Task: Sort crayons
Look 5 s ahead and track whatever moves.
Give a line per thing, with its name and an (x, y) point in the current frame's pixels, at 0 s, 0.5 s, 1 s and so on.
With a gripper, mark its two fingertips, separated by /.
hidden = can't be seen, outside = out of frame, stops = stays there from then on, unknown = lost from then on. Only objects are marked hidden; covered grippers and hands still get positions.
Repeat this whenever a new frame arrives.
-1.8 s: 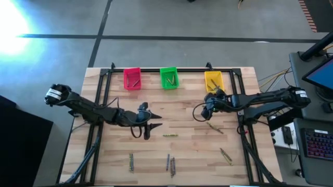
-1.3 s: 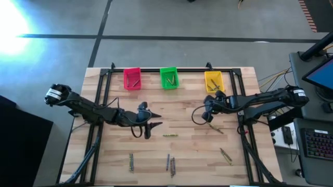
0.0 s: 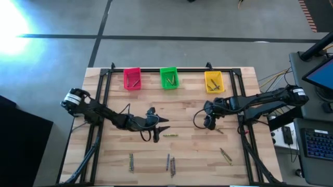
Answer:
robot's left gripper: (169, 121)/(170, 126) (168, 120)/(169, 126) (165, 120)/(166, 125) (163, 121)/(164, 126) stops

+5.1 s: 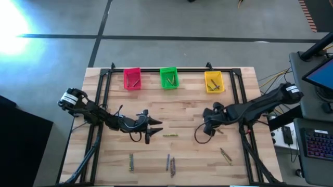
robot's right gripper: (206, 120)/(207, 119) (202, 117)/(203, 114) (201, 121)/(205, 111) (203, 119)/(205, 116) (203, 111)/(205, 107) (204, 114)/(206, 110) (206, 111)/(207, 108) (205, 114)/(205, 113) (204, 117)/(205, 114) (202, 114)/(203, 110) (214, 120)/(217, 116)

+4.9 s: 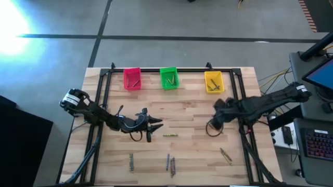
robot's left gripper: (163, 121)/(164, 124) (163, 126)/(163, 129) (163, 126)/(163, 129) (162, 126)/(163, 129) (162, 126)/(163, 129) (162, 126)/(163, 130) (162, 126)/(162, 129) (155, 120)/(155, 123) (153, 121)/(153, 123) stops
robot's right gripper: (213, 115)/(216, 111) (211, 124)/(213, 121) (209, 126)/(211, 124) (208, 123)/(208, 123) (207, 117)/(207, 117) (206, 117)/(206, 117) (202, 102)/(202, 102) (202, 82)/(202, 82) (204, 75)/(204, 75) (202, 73)/(202, 73) (212, 76)/(213, 75)

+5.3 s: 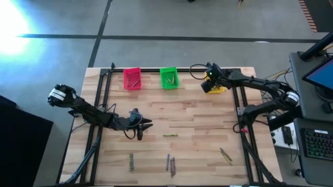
green crayon: (171, 136) (171, 136) (171, 136) (171, 136) (171, 135) (170, 134) (170, 133) (167, 97) hidden hidden (171, 84)
robot's left gripper: (152, 121)/(153, 124) (152, 122)/(153, 125) (156, 122)/(157, 125) (164, 125)/(165, 129) (165, 127)/(166, 131) (169, 131)/(170, 138) (168, 133)/(168, 133) (168, 94)/(168, 95) (168, 75)/(170, 77) (168, 89)/(171, 95) (161, 106)/(164, 111)
robot's right gripper: (209, 81)/(213, 78) (200, 98)/(203, 94) (197, 123)/(199, 117) (208, 137)/(209, 135) (208, 135)/(213, 130) (203, 141)/(207, 136) (200, 139)/(203, 135) (199, 136)/(202, 133) (201, 137)/(203, 134) (217, 153)/(220, 150) (225, 156)/(228, 153)

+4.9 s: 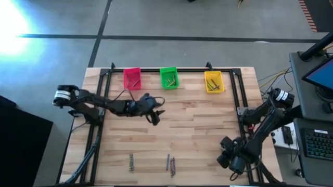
olive crayon: hidden hidden hidden hidden (210, 138) (193, 133) (185, 133) (181, 133) (183, 129) (183, 124) (177, 121)
robot's left gripper: (163, 105)/(165, 110) (160, 107)/(163, 112) (162, 106)/(165, 111) (160, 101)/(163, 106) (159, 101)/(162, 106) (171, 112)/(172, 118) (172, 112)/(173, 118) (172, 114)/(172, 120) (168, 113)/(168, 119) (164, 113)/(164, 119) (170, 117)/(170, 122)
robot's right gripper: (223, 155)/(226, 152) (226, 155)/(228, 153) (226, 154)/(228, 152) (221, 148)/(221, 148) (212, 139)/(212, 139) (193, 133)/(193, 132) (185, 133)/(185, 133) (181, 131)/(181, 131) (181, 130)/(181, 130) (185, 121)/(185, 121) (176, 119)/(176, 119)

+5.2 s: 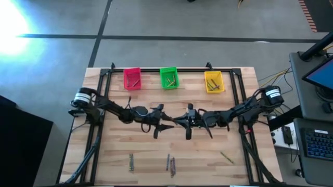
olive crayon: (174, 121) (174, 117) (173, 114) hidden hidden hidden (172, 81) stops
robot's left gripper: (175, 121)/(174, 126) (177, 122)/(176, 127) (178, 122)/(178, 123) (172, 88)/(172, 88) (170, 78)/(174, 82) (174, 86)/(176, 94) (163, 106)/(162, 116) (162, 105)/(161, 114) (169, 109)/(168, 117) (164, 105)/(164, 114) (165, 106)/(165, 114)
robot's right gripper: (173, 119)/(173, 119) (173, 120)/(173, 120) (174, 120)/(174, 120) (182, 108)/(184, 104) (186, 110)/(188, 106) (202, 120)/(205, 117) (207, 135)/(208, 133) (212, 148)/(214, 145) (214, 155)/(218, 150) (226, 160)/(229, 154) (227, 157)/(228, 155)

